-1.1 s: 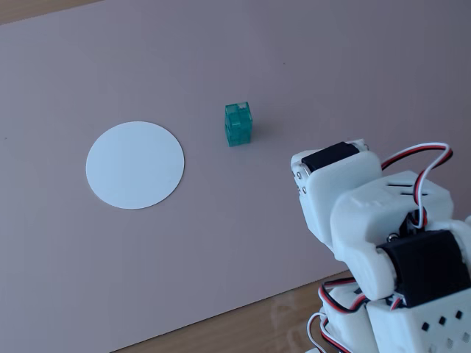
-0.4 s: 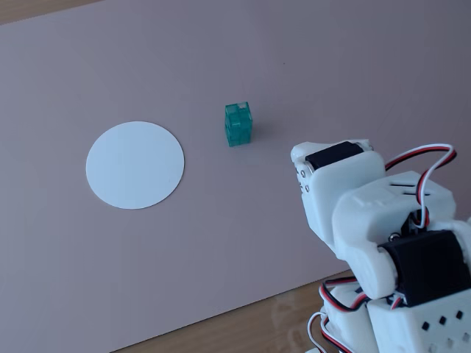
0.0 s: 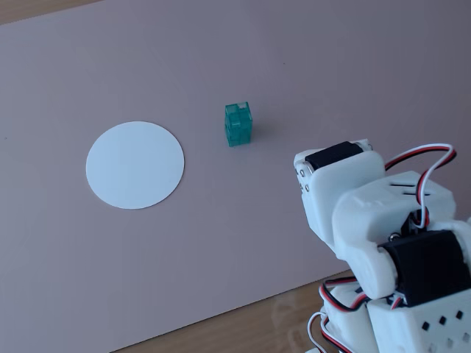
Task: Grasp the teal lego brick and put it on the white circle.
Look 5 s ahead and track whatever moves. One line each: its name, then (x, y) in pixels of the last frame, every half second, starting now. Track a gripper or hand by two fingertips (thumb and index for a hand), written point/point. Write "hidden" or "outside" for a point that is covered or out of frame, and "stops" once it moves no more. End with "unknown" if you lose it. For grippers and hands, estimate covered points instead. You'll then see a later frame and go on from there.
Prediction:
teal lego brick: (238, 124) (238, 124) (238, 124) (238, 124) (238, 124) (238, 130) (233, 118) (144, 99) (120, 134) (124, 159) (124, 174)
white robot gripper: (336, 246)/(330, 240) (334, 246)/(328, 240) (322, 227)/(316, 220) (275, 121)/(263, 110) (257, 135)/(242, 103) (251, 146)/(238, 122) (247, 136)/(233, 110) (163, 115)/(142, 92) (141, 145)/(118, 126) (147, 165)/(119, 144) (155, 163)/(118, 133)
human hand: outside outside outside outside outside outside outside outside outside (470, 16)/(459, 24) (470, 11)/(458, 10)

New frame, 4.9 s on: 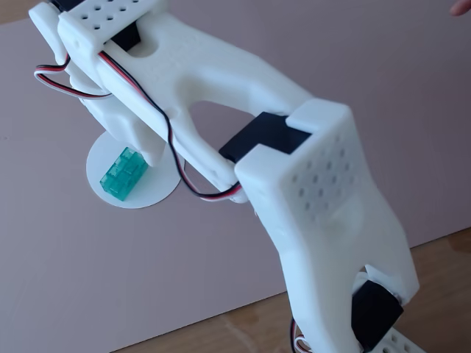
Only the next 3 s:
white robot gripper: (153, 164)/(116, 134) (153, 131)/(124, 106) (213, 97)/(200, 82) (317, 132)/(306, 120) (324, 176)/(316, 167) (332, 221)/(325, 214) (336, 248)/(330, 242)
human hand: (470, 12)/(453, 12) (470, 10)/(468, 7) outside outside outside outside outside

